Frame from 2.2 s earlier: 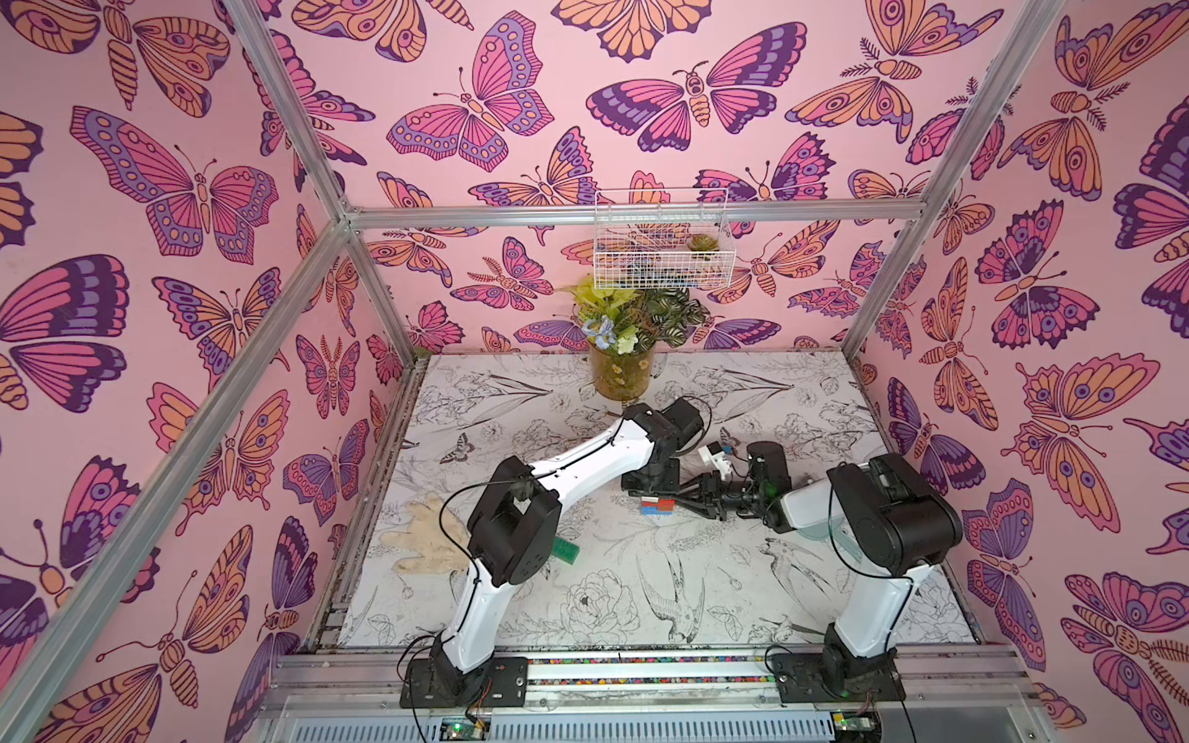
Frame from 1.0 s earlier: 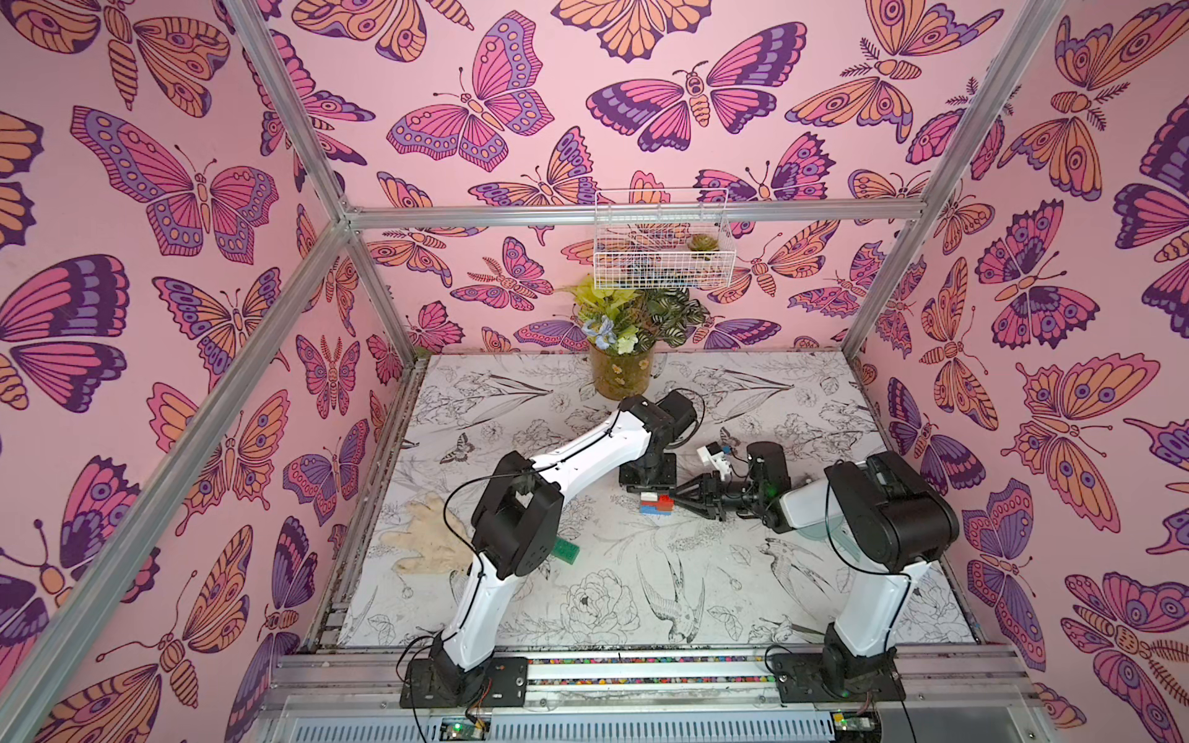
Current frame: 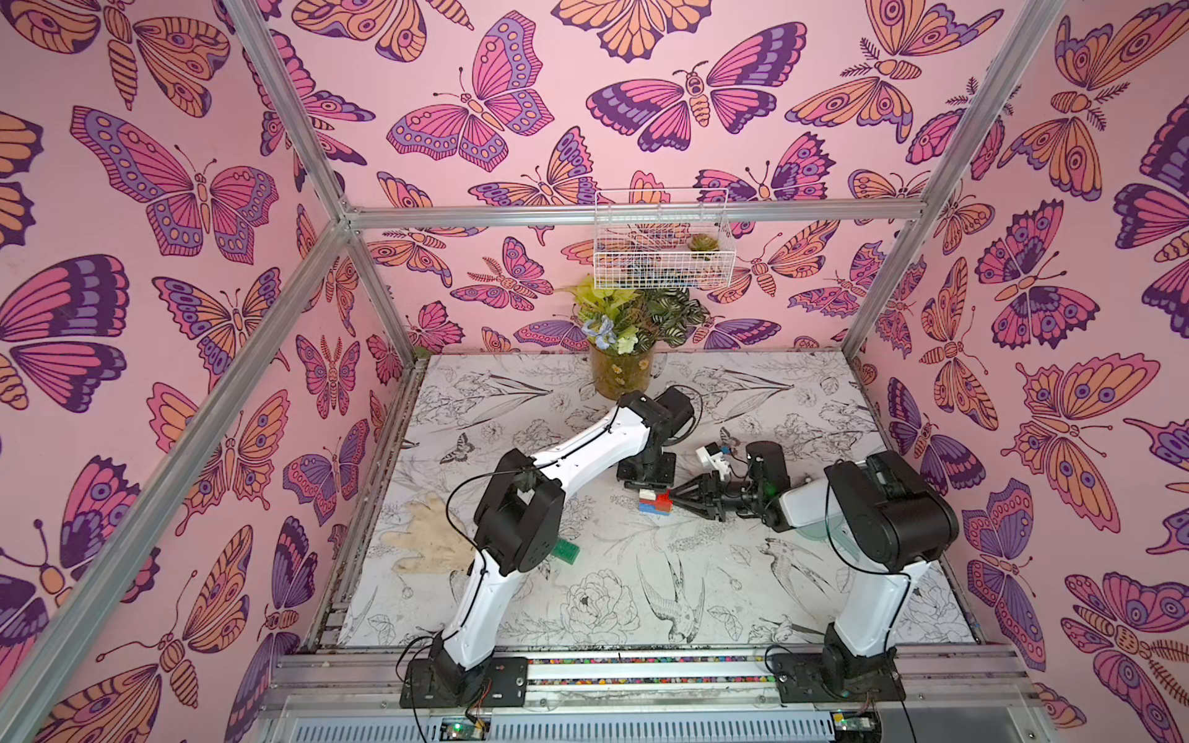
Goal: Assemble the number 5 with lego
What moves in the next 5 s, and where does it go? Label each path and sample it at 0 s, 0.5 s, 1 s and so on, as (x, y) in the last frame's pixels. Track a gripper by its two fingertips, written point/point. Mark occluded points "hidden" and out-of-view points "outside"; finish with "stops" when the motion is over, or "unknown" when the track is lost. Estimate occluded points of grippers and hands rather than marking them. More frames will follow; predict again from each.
robot's left gripper: (643, 493)/(658, 495) (643, 493)/(659, 495) (642, 494)/(661, 496) (638, 495)/(666, 499) (637, 491)/(669, 496) (636, 489)/(669, 494) (633, 476)/(668, 479) (593, 486)/(629, 488) (548, 530)/(585, 529) stops
robot's right gripper: (670, 497)/(673, 503) (670, 497)/(672, 503) (670, 497)/(672, 503) (669, 496)/(672, 502) (671, 496)/(676, 504) (675, 496)/(681, 505) (679, 486)/(687, 494) (681, 509)/(694, 501) (672, 517)/(684, 501) (664, 522)/(676, 504) (663, 523)/(674, 505)

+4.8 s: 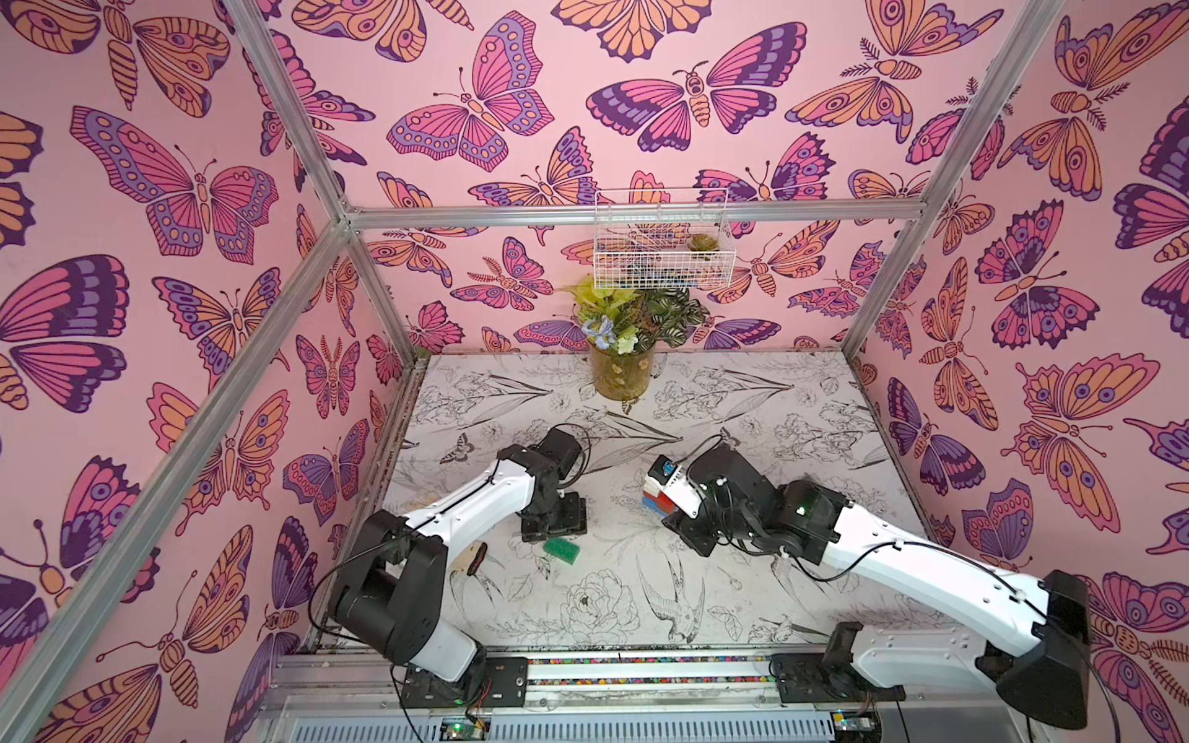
robot's left gripper: (547, 537)/(582, 532) (554, 532)/(588, 527) (555, 533)/(588, 528) (551, 545)/(584, 540) (551, 547)/(584, 541) (549, 560)/(583, 559) (542, 568)/(573, 568) (539, 576)/(565, 576) stops

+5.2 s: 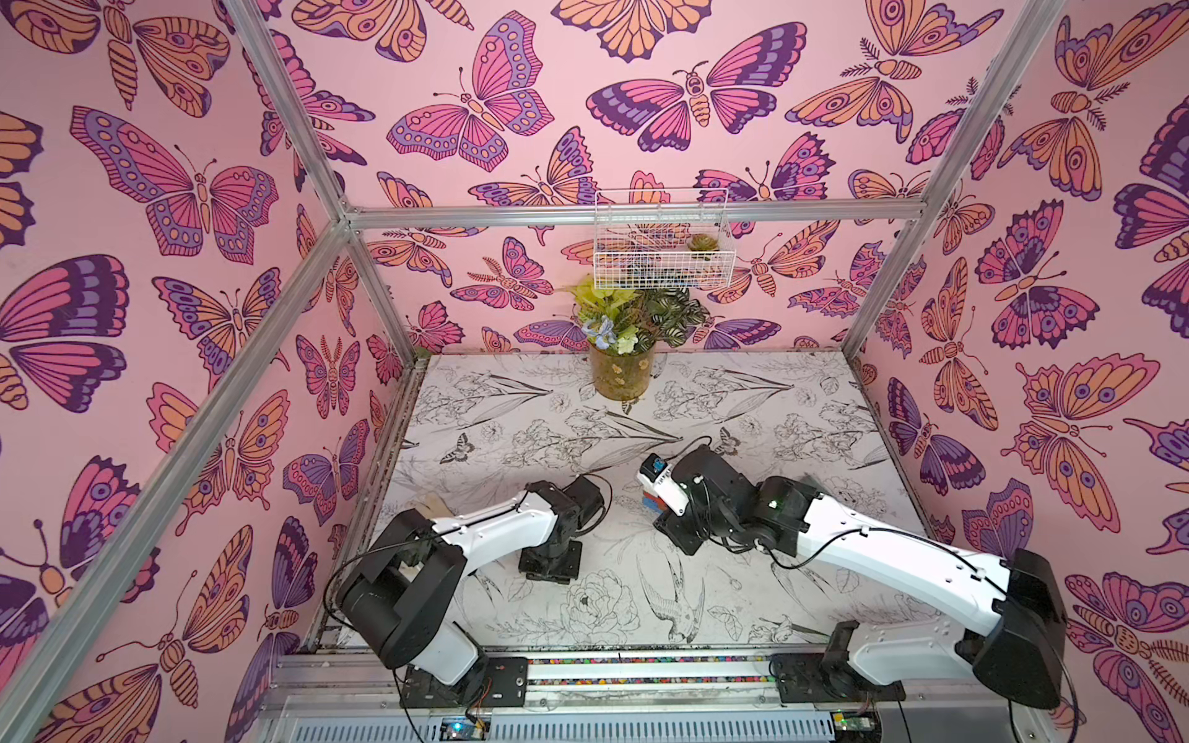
robot's left gripper: (543, 577)/(558, 579) (564, 541)/(578, 547) (579, 513)/(592, 522) stops
robot's right gripper: (655, 525)/(668, 510) (674, 515)/(690, 505) (679, 524)/(696, 518) (671, 527)/(689, 522) (671, 515)/(688, 513) (674, 511)/(692, 510) (674, 508)/(691, 507) (674, 506)/(692, 506) (670, 518)/(687, 519) (663, 514)/(680, 516) (670, 505)/(687, 508)

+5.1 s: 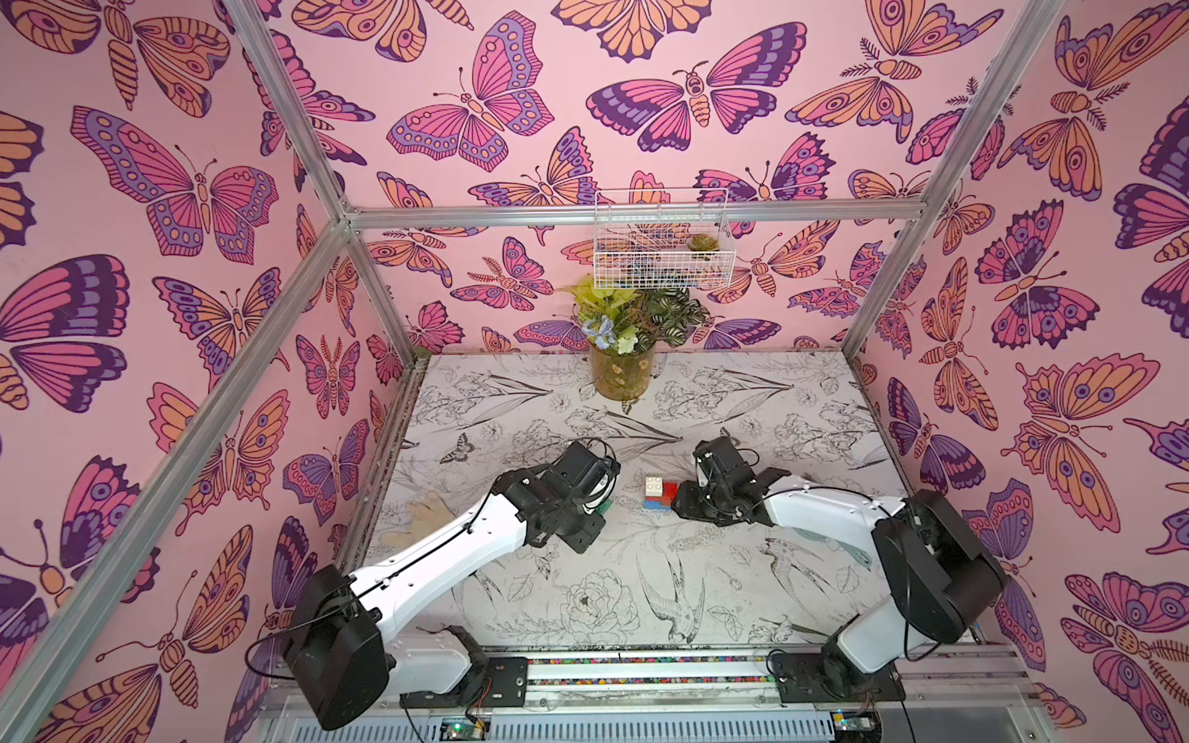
green lego brick: (602, 507) (630, 502) (661, 490) (665, 486) stops
robot's left gripper: (579, 518)/(592, 529) (605, 512)/(615, 524) (648, 497)/(653, 510) (649, 488)/(653, 502) stops
robot's right gripper: (672, 505)/(690, 508) (677, 500)/(694, 504) (698, 485)/(709, 493) (687, 485)/(694, 494) (680, 484)/(685, 492) (679, 482)/(682, 490) (676, 488)/(679, 496) stops

